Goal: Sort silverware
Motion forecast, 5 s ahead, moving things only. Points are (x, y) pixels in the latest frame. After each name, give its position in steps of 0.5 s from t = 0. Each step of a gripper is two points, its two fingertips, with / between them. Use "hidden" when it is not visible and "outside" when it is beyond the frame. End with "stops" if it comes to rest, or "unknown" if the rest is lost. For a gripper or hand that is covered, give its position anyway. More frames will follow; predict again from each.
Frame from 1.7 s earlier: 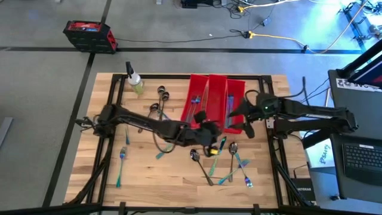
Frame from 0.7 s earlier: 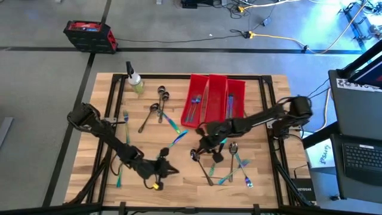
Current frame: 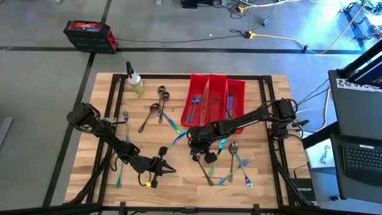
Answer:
dark metal spoon: (201, 165) (195, 159) (195, 158) (196, 160) (197, 163) (198, 165) (199, 167) (199, 168) (198, 166) (197, 162) (197, 159)
robot's left gripper: (176, 172)/(176, 172) (179, 168)/(179, 168) (180, 155)/(180, 155) (176, 150)/(176, 150) (170, 151)/(170, 151) (168, 153)/(168, 153) stops
robot's right gripper: (194, 154)/(194, 154) (199, 148)/(199, 148) (203, 150)/(203, 150) (206, 155)/(206, 155) (200, 153)/(200, 153) (199, 152)/(199, 152) (196, 156)/(196, 156) (198, 153)/(198, 153) (197, 156)/(197, 156) (197, 151)/(197, 151) (204, 150)/(204, 150)

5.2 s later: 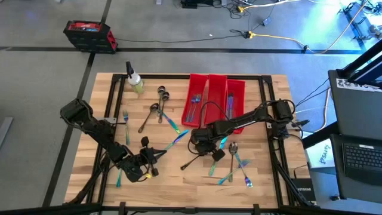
robot's left gripper: (167, 151)/(167, 151) (167, 154)/(167, 154) (167, 157)/(167, 157) (167, 150)/(170, 153) (170, 149)/(176, 150) (174, 151)/(181, 151) (180, 157)/(187, 157) (180, 153)/(187, 153) (181, 153)/(186, 153) stops

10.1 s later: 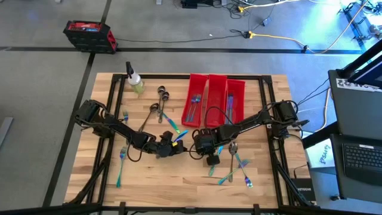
dark metal spoon: (192, 151) (192, 151) (192, 151) (190, 149) (192, 136) (195, 121) (204, 100) (222, 93) (223, 84) (220, 84) (215, 86)
robot's left gripper: (184, 150)/(187, 149) (185, 151)/(186, 150) (186, 150)/(186, 150) (187, 148)/(187, 148) (189, 143)/(189, 143) (189, 126)/(189, 126) (199, 104)/(199, 104) (219, 97)/(219, 97) (218, 88)/(218, 88) (214, 84)/(214, 84) (212, 85)/(212, 85)
robot's right gripper: (203, 150)/(203, 150) (203, 150)/(203, 150) (203, 151)/(203, 151) (198, 146)/(198, 145) (199, 127)/(199, 121) (198, 131)/(197, 124) (213, 123)/(212, 115) (238, 116)/(239, 109) (244, 116)/(244, 108) (244, 112)/(245, 105) (244, 113)/(245, 105)

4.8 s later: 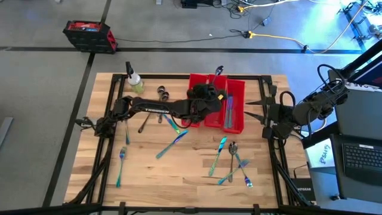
dark metal spoon: (215, 79) (215, 96) (214, 104) stops
robot's left gripper: (212, 81)/(212, 81) (213, 91)/(213, 91) (210, 95)/(210, 95) (210, 95)/(211, 95) (213, 98)/(217, 98) (216, 113)/(219, 117) (209, 141)/(211, 146) (198, 158)/(200, 162) (198, 157)/(201, 161) (200, 152)/(202, 157) (200, 153)/(200, 153)
robot's right gripper: (244, 112)/(246, 105) (244, 115)/(244, 108) (243, 117)/(243, 110) (243, 117)/(243, 110) (243, 118)/(243, 111) (243, 134)/(242, 128) (234, 155)/(231, 150) (230, 156)/(227, 150) (224, 124)/(224, 119) (248, 103)/(248, 102) (254, 104)/(254, 104)

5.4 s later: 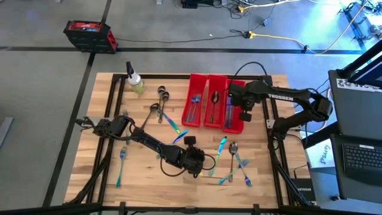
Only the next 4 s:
dark metal spoon: (214, 106) (206, 104) (200, 103) stops
red cutlery tray: (214, 103) (207, 102) (201, 100) stops
robot's left gripper: (199, 149)/(199, 149) (198, 148)/(198, 148) (198, 145)/(198, 145) (212, 157)/(212, 157) (214, 179)/(214, 179) (201, 203)/(201, 203) (194, 209)/(194, 209) (198, 203)/(198, 203) (202, 184)/(202, 184)
robot's right gripper: (245, 107)/(245, 107) (234, 104)/(234, 104) (231, 101)/(231, 101) (230, 102)/(230, 102) (230, 129)/(230, 129) (221, 152)/(220, 152) (219, 147)/(219, 147) stops

